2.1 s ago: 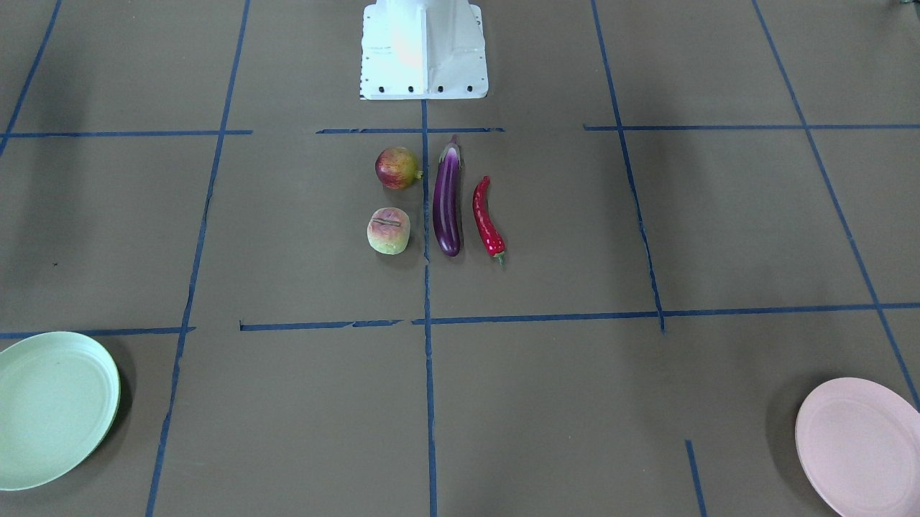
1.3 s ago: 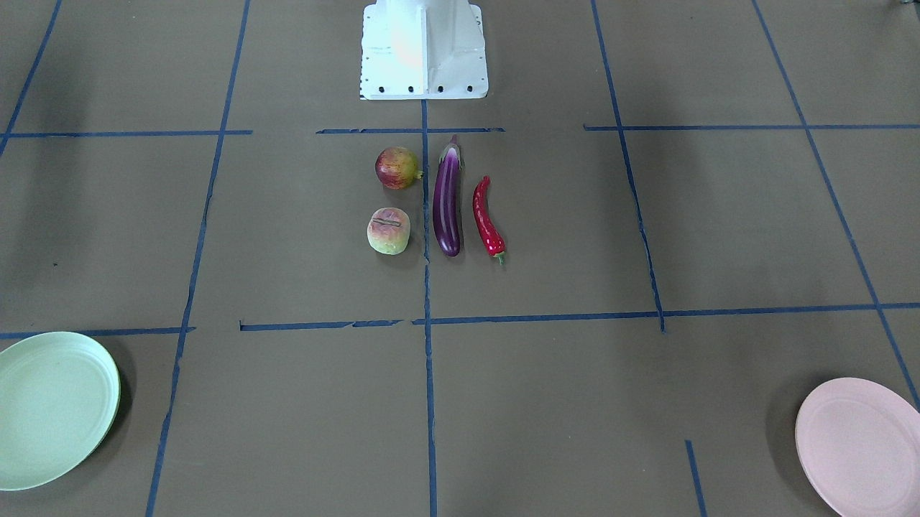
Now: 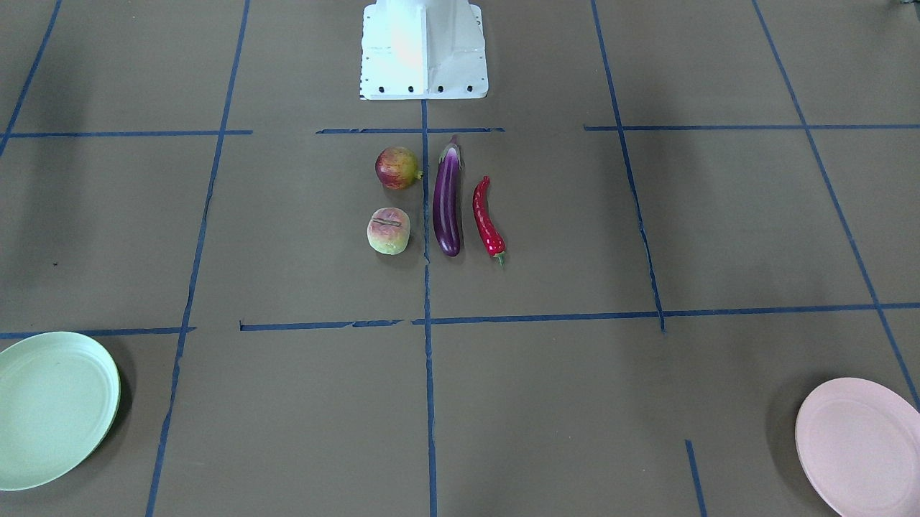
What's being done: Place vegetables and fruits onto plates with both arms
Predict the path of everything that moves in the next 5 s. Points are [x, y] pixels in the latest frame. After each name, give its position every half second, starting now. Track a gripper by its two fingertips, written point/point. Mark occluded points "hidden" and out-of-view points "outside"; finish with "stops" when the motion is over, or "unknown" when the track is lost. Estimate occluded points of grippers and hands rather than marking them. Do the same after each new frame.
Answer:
pale pink-green peach: [388, 231] [388, 231] [388, 231] [388, 231] [388, 231] [388, 231] [388, 231] [336, 257] [271, 289] [180, 330] [79, 375]
robot's left gripper: outside outside outside outside outside outside outside outside [909, 194]/[855, 181] [719, 222]/[673, 210] [553, 213]/[506, 206]
robot's right gripper: outside outside [56, 194]/outside [247, 204]/[196, 206] [387, 207]/[337, 201] [413, 226]/[365, 215] [412, 234]/[365, 221] [404, 242]/[368, 232] [324, 281]/[284, 269] [149, 351]/[101, 341] [49, 402]/[0, 392]

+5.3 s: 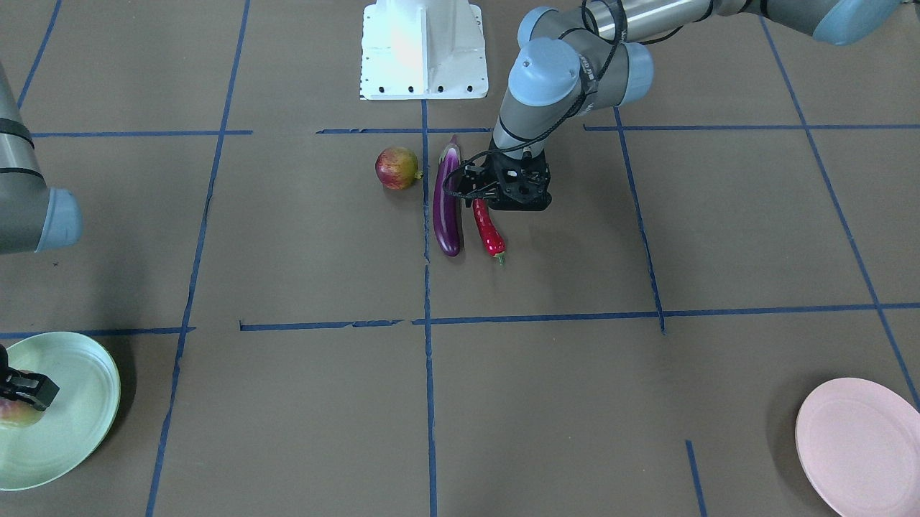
red-green pomegranate: [398, 168] [398, 168] [398, 168] [398, 168] [398, 168] [398, 168] [398, 168] [399, 168] [402, 171] [389, 183] [284, 259]
red chili pepper: [487, 220] [513, 242] [538, 264] [607, 303] [760, 375] [874, 432] [884, 453] [893, 470] stops
robot's left gripper: [515, 207]/[468, 206] [500, 226]/[456, 227] [501, 249]/[487, 250] [618, 312]/[602, 314] [796, 393]/[779, 396] [901, 444]/[882, 448] outside outside outside/[880, 486] [812, 429]/[760, 450] [642, 359]/[594, 373]
robot's right gripper: [43, 401]/outside [65, 378]/[2, 368] [124, 331]/[69, 321] [302, 233]/[254, 226] [384, 168]/[339, 159] [401, 142]/[357, 132] [410, 154]/[367, 143] [418, 172]/[375, 160] [424, 179]/[385, 167] [413, 180]/[379, 168] [350, 221]/[313, 206]

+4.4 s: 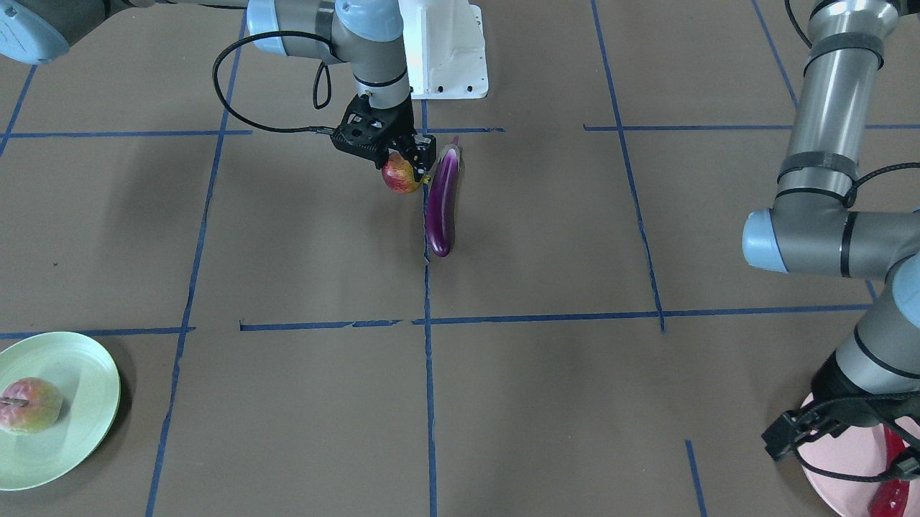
pale pink-green peach: [29, 406] [29, 406] [29, 406] [24, 405] [12, 403] [8, 399] [6, 395] stops
red-green pomegranate: [404, 172] [299, 249] [194, 325] [106, 382] [51, 404] [51, 408] [59, 409] [68, 411] stops
purple eggplant: [443, 200] [443, 200] [443, 200] [443, 200] [443, 200] [443, 200] [443, 200] [443, 200] [444, 202] [603, 293] [763, 384]
robot's left gripper: [832, 435]/[778, 456] [666, 371]/[617, 387] [532, 286]/[484, 285] [493, 255]/[446, 250] [478, 240]/[431, 234] [465, 213]/[417, 205] [465, 197]/[419, 188] [461, 195]/[421, 187] [448, 194]/[426, 190] [511, 257]/[493, 257] [740, 363]/[722, 370]
robot's right gripper: [416, 180]/[382, 168] [364, 211]/[327, 196] [218, 315]/[177, 293] [109, 410]/[68, 386] [55, 422]/[10, 399] [59, 415]/[11, 391] [70, 412]/[13, 385] [74, 400]/[17, 374] [75, 389]/[18, 364] [107, 318]/[49, 295] [134, 247]/[77, 231]

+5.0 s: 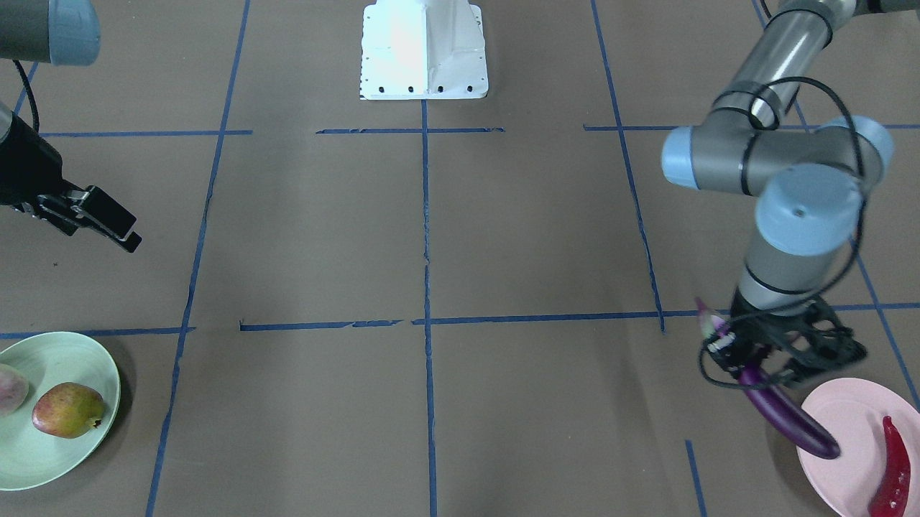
purple eggplant: [769, 388] [849, 425] [875, 448] [853, 458] [856, 458] stops
robot's left gripper: [749, 367]/[731, 373] [885, 445]/[866, 451] [917, 459]/[885, 464] [901, 449]/[834, 457] [874, 392]/[816, 395] outside/[884, 341] outside outside outside outside outside
robot's right gripper: [134, 246]/[77, 230] [131, 226]/[75, 213] [130, 224]/[74, 210] [130, 226]/[74, 212] [81, 236]/[20, 225] outside outside outside outside stops

